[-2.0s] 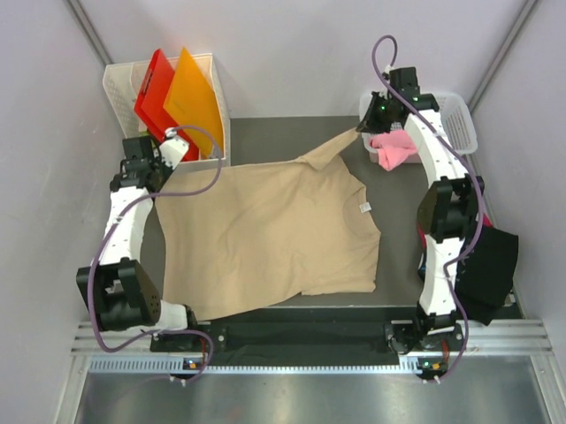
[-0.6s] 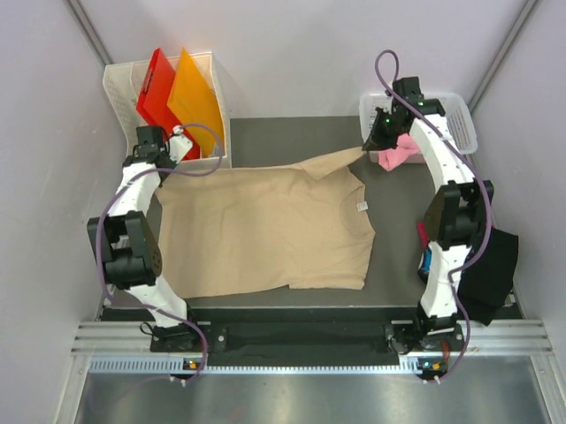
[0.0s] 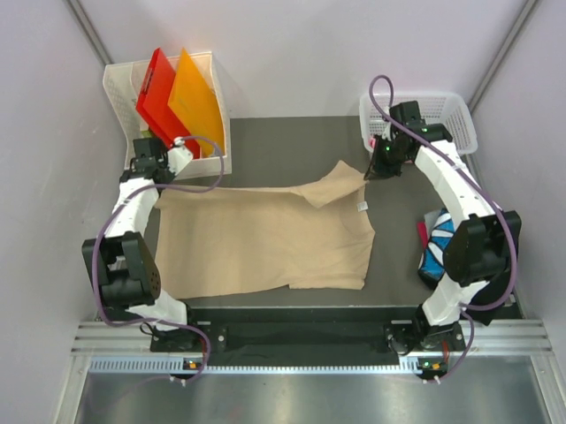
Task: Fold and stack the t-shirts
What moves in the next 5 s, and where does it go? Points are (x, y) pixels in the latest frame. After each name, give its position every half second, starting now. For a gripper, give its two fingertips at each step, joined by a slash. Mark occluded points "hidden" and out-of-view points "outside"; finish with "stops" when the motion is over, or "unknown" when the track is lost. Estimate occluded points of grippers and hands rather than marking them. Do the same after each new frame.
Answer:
robot's left gripper: (147, 186)/(147, 186) (153, 213)/(153, 213) (160, 237)/(160, 237) (148, 219)/(165, 231) (168, 211)/(184, 222) (176, 216)/(188, 225) (172, 206)/(184, 214) (176, 221)/(189, 228) (170, 226)/(180, 232) (172, 207)/(183, 214) (277, 214)/(282, 225)
robot's right gripper: (367, 178)/(367, 178) (368, 204)/(368, 204) (352, 247)/(357, 247) (338, 195)/(350, 196) (342, 201)/(351, 202) (356, 193)/(364, 195) (333, 185)/(341, 186) (329, 198)/(336, 199) stops

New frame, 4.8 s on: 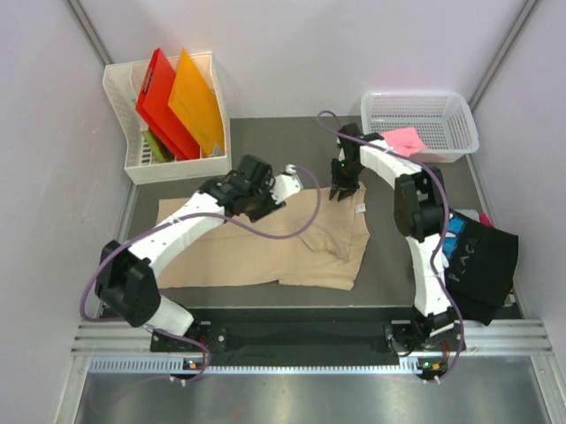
robot's left gripper: (258, 200)/(264, 212) (302, 224)/(306, 236) (311, 236)/(315, 247) (313, 241)/(318, 254) (313, 245)/(317, 257) (310, 238)/(315, 250) (309, 234)/(313, 245) (314, 236)/(314, 236) (318, 225)/(320, 230) (294, 248)/(297, 259) (224, 180)/(243, 195)
robot's right gripper: (332, 199)/(338, 200) (331, 199)/(338, 200) (331, 199)/(337, 200) (331, 199)/(337, 200) (331, 199)/(338, 200) (331, 199)/(338, 200) (332, 199)/(338, 200) (332, 199)/(338, 200) (333, 199)/(338, 200) (333, 199)/(339, 200) (335, 191)/(351, 193)

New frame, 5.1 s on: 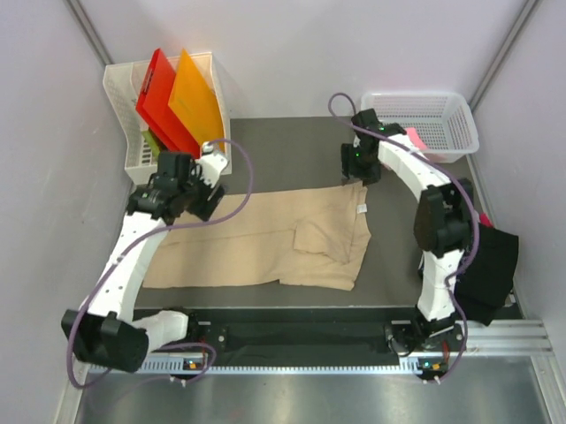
robot's left gripper: (192, 193)/(214, 208) (168, 254)/(187, 268) (167, 266)/(187, 278) (161, 273)/(182, 282) (145, 278)/(168, 285) (141, 282)/(163, 289) (148, 286)/(159, 289) (149, 281)/(149, 281) (148, 284)/(148, 284) (143, 272)/(143, 272) (154, 254)/(154, 254)
robot's right gripper: (343, 184)/(361, 185) (343, 270)/(360, 267) (344, 285)/(361, 286) (338, 283)/(351, 284) (341, 286)/(353, 287) (342, 285)/(354, 287) (343, 286)/(353, 287) (349, 284)/(350, 284) (358, 290)/(359, 290) (357, 271)/(357, 271) (360, 255)/(361, 255)

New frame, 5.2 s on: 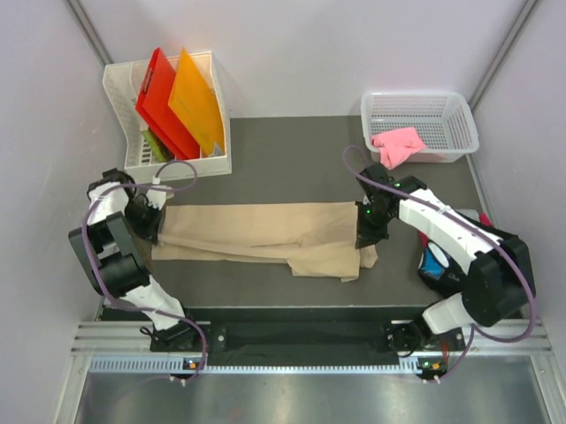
robot's left gripper: (156, 243)/(156, 243) (156, 237)/(157, 238) (133, 216)/(158, 227) (171, 223)/(192, 242) (175, 233)/(195, 249) (167, 244)/(189, 259) (151, 252)/(174, 267) (151, 248)/(174, 263) (154, 242)/(177, 255) stops
robot's right gripper: (359, 246)/(359, 246) (359, 230)/(359, 230) (350, 219)/(356, 219) (350, 210)/(360, 211) (337, 236)/(346, 236) (336, 230)/(343, 230) (340, 215)/(350, 216) (355, 255)/(367, 257) (347, 256)/(357, 258) (349, 256)/(350, 256) (345, 236)/(346, 236)

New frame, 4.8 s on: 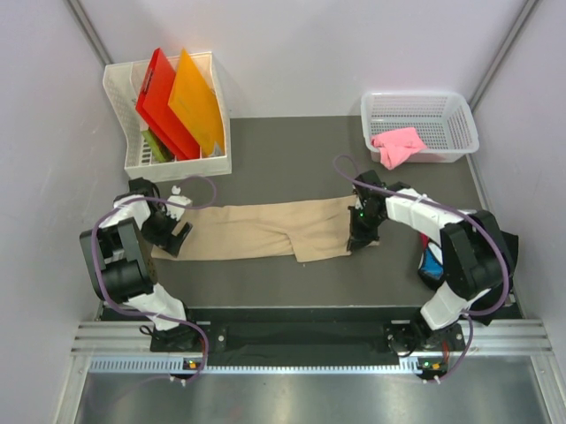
robot's left gripper: (154, 242)/(177, 255) (153, 242)/(176, 256) (153, 242)/(176, 256) (154, 242)/(176, 256) (153, 243)/(176, 257) (153, 242)/(176, 256) (151, 240)/(175, 255) (151, 240)/(175, 255) (151, 242)/(175, 256) (149, 228)/(173, 243) (176, 232)/(196, 247)
robot's right gripper: (349, 248)/(349, 249) (340, 220)/(340, 220) (331, 205)/(331, 205) (333, 191)/(334, 191) (338, 209)/(338, 209) (343, 227)/(361, 230) (284, 215)/(302, 210) (294, 232)/(304, 229) (279, 242)/(290, 240) (304, 210)/(318, 210) (333, 227)/(345, 228)

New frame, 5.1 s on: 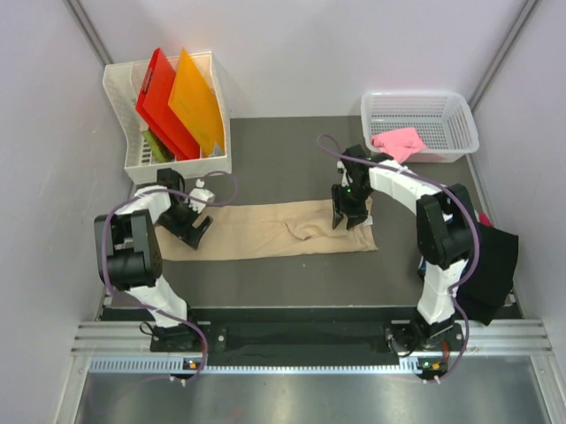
tan t-shirt: (267, 229) (266, 230) (263, 230) (259, 223) (255, 217) stops
robot's left gripper: (176, 232)/(197, 247) (173, 234)/(196, 249) (169, 263)/(191, 279) (172, 266)/(195, 280) (167, 217)/(191, 231) (171, 231)/(194, 242) (168, 235)/(191, 247) (164, 220)/(187, 233) (164, 214)/(186, 227) (165, 221)/(187, 234) (163, 224)/(184, 239)
robot's right gripper: (335, 227)/(347, 228) (337, 231)/(348, 232) (334, 219)/(345, 220) (319, 182)/(330, 182) (330, 179)/(345, 178) (330, 178)/(342, 178) (336, 208)/(346, 207) (343, 215)/(353, 214) (333, 210)/(344, 210) (325, 206)/(335, 206) (334, 214)/(342, 214)

